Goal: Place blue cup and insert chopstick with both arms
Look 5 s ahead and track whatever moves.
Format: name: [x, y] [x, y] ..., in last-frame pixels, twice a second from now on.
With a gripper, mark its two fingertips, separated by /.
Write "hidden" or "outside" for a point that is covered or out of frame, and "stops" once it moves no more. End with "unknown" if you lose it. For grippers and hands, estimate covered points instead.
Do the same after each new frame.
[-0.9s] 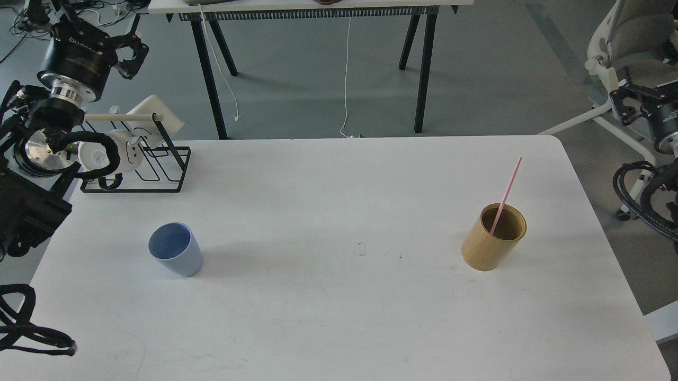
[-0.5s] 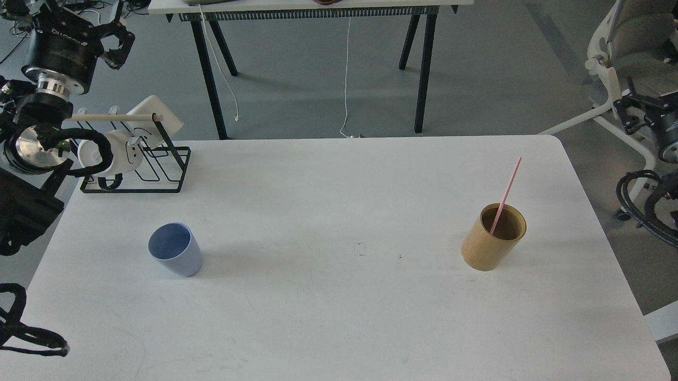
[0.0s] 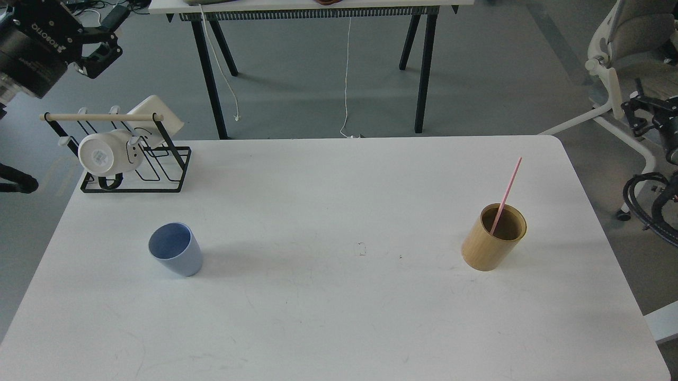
blue cup: [176, 249] [176, 249] [176, 249] [176, 249] [178, 250] [253, 249] [328, 248] [380, 250] stops
robot's left gripper: outside/[126, 8] [153, 73]/[141, 96] [165, 213]/[138, 193] [167, 228]/[153, 218] [158, 231]/[158, 231] [201, 202]/[200, 202] [356, 181]/[355, 180] [370, 225]/[369, 222] [374, 231]/[361, 211] [364, 69]/[336, 79] outside
robot's right gripper: outside/[643, 78] outside/[642, 79] outside/[643, 78] outside/[642, 78] outside/[642, 78] outside/[656, 75] outside outside outside outside outside/[610, 50]

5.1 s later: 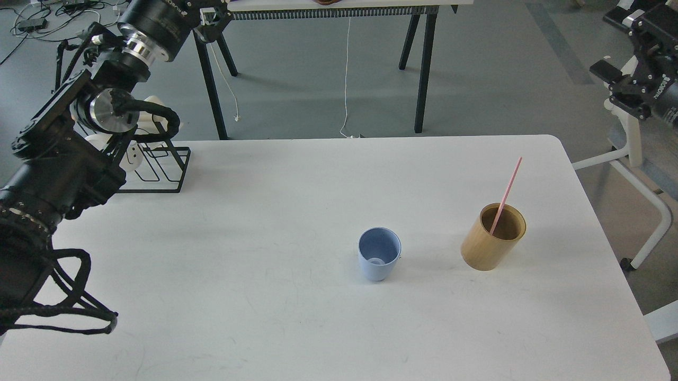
pink chopstick: [502, 206] [502, 206] [501, 206] [498, 205] [506, 175] [493, 105] [405, 180] [388, 205] [381, 218] [378, 223] [378, 223]
robot's left gripper: outside outside outside/[173, 2] outside/[173, 9] outside/[167, 10] outside/[167, 10] outside/[168, 10] outside/[169, 4] outside/[167, 8] outside/[167, 5] outside/[177, 11]
robot's right gripper: [619, 8]/[602, 58] [523, 133]/[550, 135] [500, 179]/[511, 179] [498, 181]/[499, 181] [510, 153]/[510, 153] [463, 73]/[463, 73] [404, 149]/[404, 149] [388, 171]/[391, 170] [378, 177]/[398, 174] [456, 32]/[468, 62] outside/[510, 44]

